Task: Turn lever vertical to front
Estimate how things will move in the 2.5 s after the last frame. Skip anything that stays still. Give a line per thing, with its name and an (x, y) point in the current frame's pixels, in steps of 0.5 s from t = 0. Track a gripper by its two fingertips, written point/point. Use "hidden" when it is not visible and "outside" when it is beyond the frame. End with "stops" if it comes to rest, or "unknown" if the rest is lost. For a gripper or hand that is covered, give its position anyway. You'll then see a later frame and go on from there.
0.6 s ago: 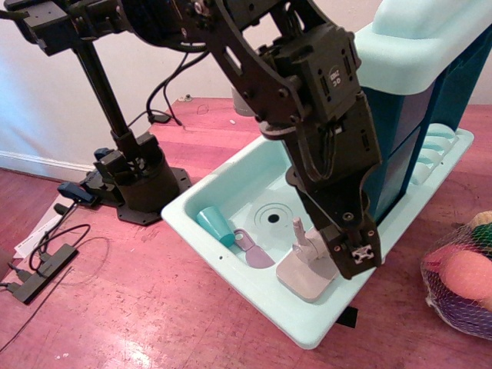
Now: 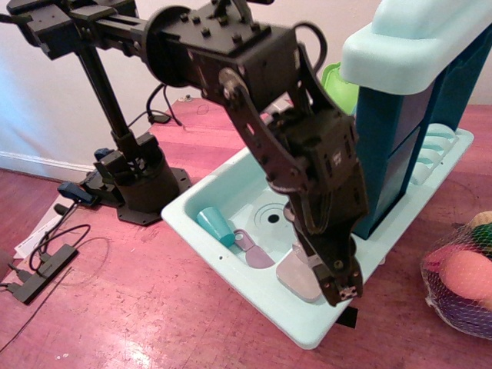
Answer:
black robot gripper: (333, 304)/(348, 296) (309, 295)/(323, 288) (279, 270)/(292, 263) (243, 237)/(254, 230) (187, 190)/(196, 182) (187, 190)/(196, 182)

